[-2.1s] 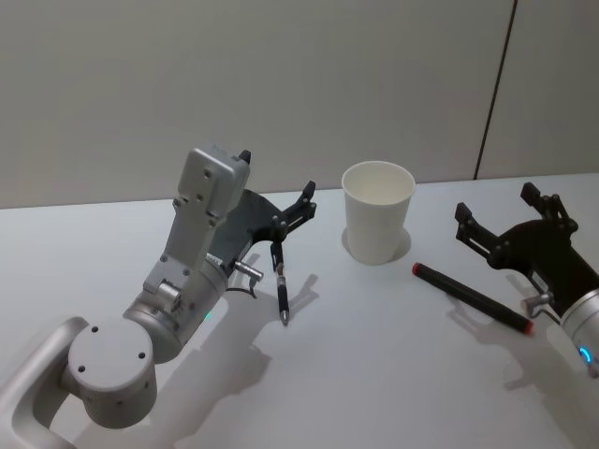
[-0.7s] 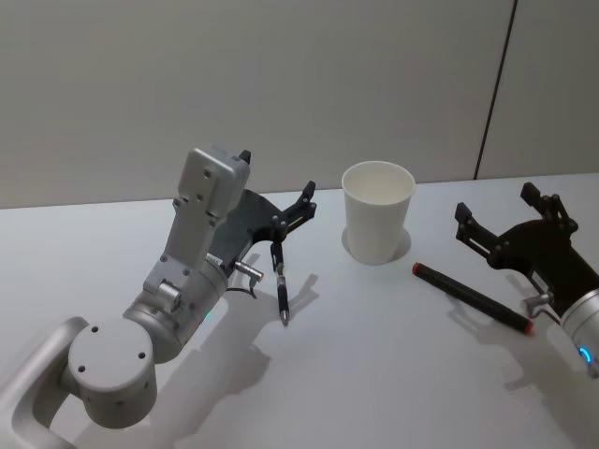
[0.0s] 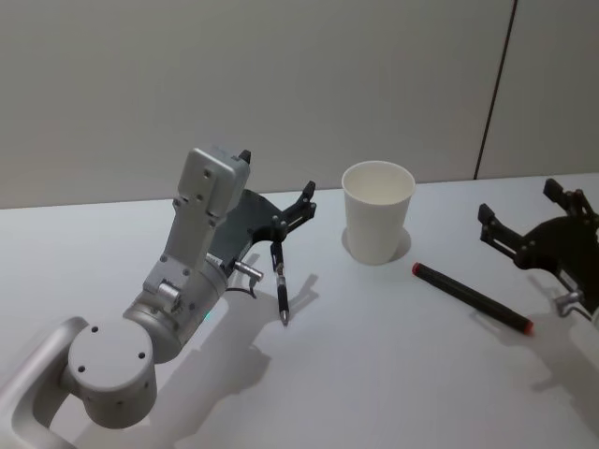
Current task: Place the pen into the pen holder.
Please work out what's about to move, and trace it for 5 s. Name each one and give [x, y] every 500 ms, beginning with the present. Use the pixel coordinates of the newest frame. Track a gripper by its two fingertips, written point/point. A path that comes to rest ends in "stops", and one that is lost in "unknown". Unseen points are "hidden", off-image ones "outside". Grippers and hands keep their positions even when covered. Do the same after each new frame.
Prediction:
right gripper: [484, 207]/[549, 182] [504, 227]/[567, 199] [501, 248]/[559, 217] [480, 268]/[533, 232] [464, 291]/[507, 253] [456, 293]/[500, 258] [447, 296]/[492, 263] [439, 298]/[485, 268] [438, 297]/[479, 270] [437, 296]/[473, 272] [442, 294]/[459, 279]

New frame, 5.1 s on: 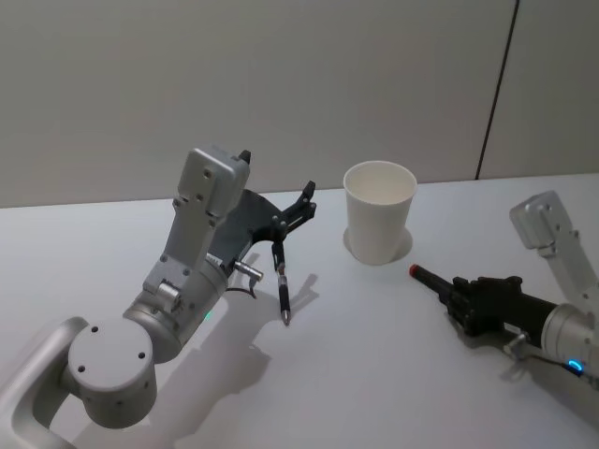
black marker with red ends: [466, 303] [463, 302] [455, 286] [452, 238] [450, 182] [448, 126] [419, 104] [398, 97] [383, 100] [373, 106] [370, 117]
right gripper: [443, 294]/[457, 281] [441, 292]/[454, 280] [432, 275]/[444, 261] [431, 225]/[445, 211] [432, 169]/[448, 155] [433, 113]/[452, 99] [404, 92]/[423, 78] [384, 86]/[402, 72] [370, 91]/[387, 76] [360, 98]/[376, 83] [357, 108]/[373, 94]

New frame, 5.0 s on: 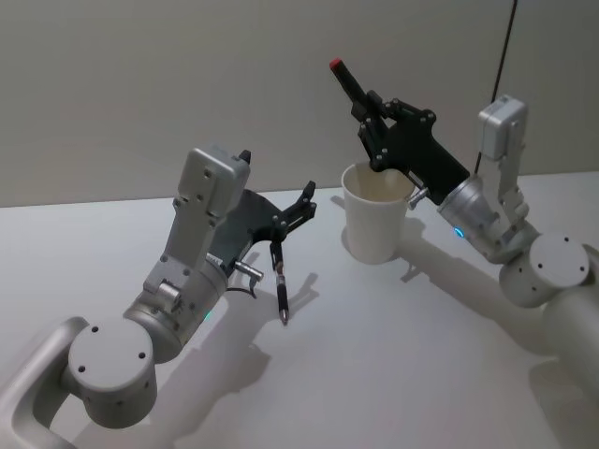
black marker with red ends: [370, 117] [370, 179] [378, 187] [386, 194] [390, 199] stops
left gripper: [246, 153]/[312, 184] [246, 153]/[312, 184] [246, 153]/[312, 184] [246, 153]/[312, 184] [246, 153]/[312, 184] [246, 153]/[312, 184] [246, 153]/[312, 184] [246, 153]/[312, 184] [246, 153]/[312, 184] [248, 163]/[313, 194] [252, 179]/[316, 210]
right gripper: [357, 108]/[373, 94] [352, 113]/[374, 95] [366, 115]/[401, 93] [381, 116]/[427, 90] [407, 120]/[463, 94] [452, 126]/[512, 106] [469, 141]/[531, 123] [468, 168]/[532, 150] [463, 196]/[528, 177] [461, 206]/[527, 186] [461, 206]/[527, 186]

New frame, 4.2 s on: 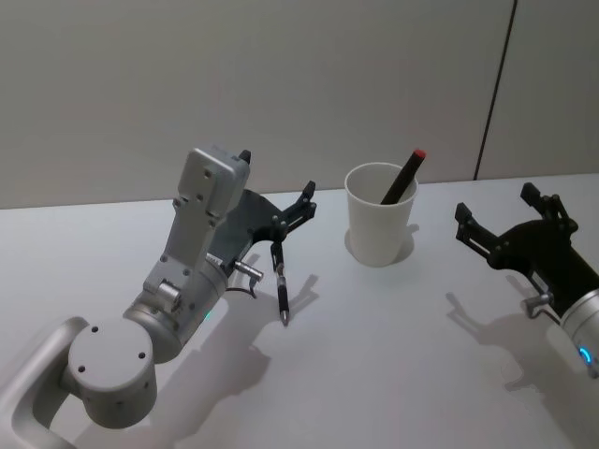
left gripper: [246, 153]/[312, 184] [250, 170]/[314, 200] [253, 186]/[317, 217] [259, 205]/[321, 234] [267, 229]/[328, 254] [262, 242]/[323, 262] [258, 254]/[318, 270] [256, 261]/[316, 274] [256, 264]/[316, 277] [256, 266]/[316, 279] [256, 270]/[315, 282]

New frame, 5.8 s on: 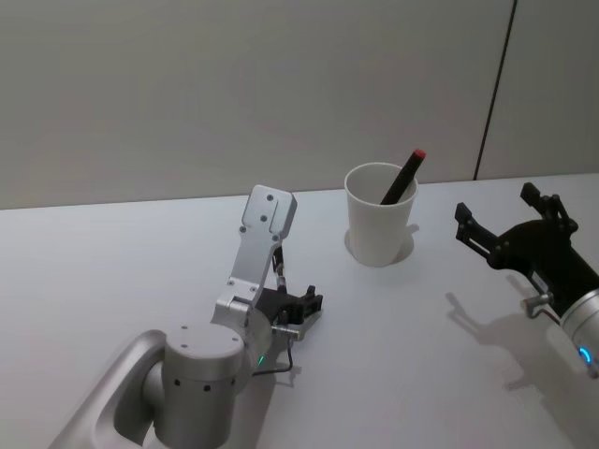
black and silver ballpoint pen: [281, 282] [281, 282] [281, 282] [281, 281] [282, 280] [283, 279] [252, 255] [224, 229] [219, 188] [244, 144] [294, 131]
left gripper: [257, 276]/[312, 287] [261, 277]/[308, 286] [268, 278]/[302, 284] [271, 279]/[296, 283] [273, 279]/[292, 283] [274, 280]/[287, 283] [246, 257]/[258, 259] [218, 232]/[230, 232] [210, 191]/[225, 191] [232, 150]/[247, 152] [280, 138]/[294, 142]

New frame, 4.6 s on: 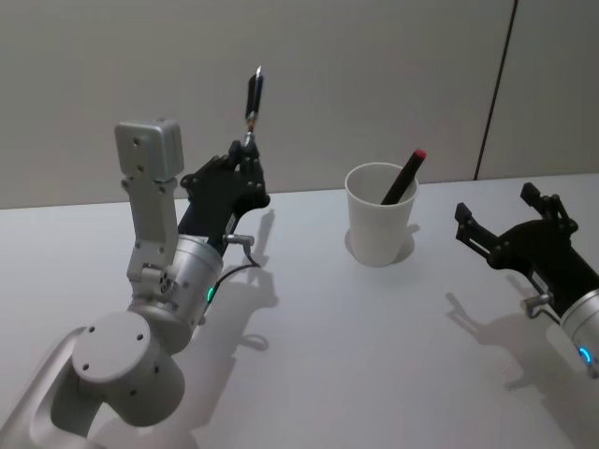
black and silver ballpoint pen: [250, 135] [305, 131] [360, 133] [406, 157] [412, 165] stops
left gripper: [238, 142]/[253, 144] [290, 136]/[305, 141] [343, 137]/[357, 144] [388, 160]/[401, 169] [397, 168]/[410, 177] stops
right gripper: [461, 206]/[527, 186] [461, 206]/[527, 186] [461, 206]/[527, 186] [461, 206]/[527, 186] [461, 205]/[527, 186] [458, 201]/[522, 181] [462, 195]/[521, 178] [478, 180]/[526, 174] [482, 153]/[522, 159] [470, 131]/[506, 146] [447, 125]/[484, 142]

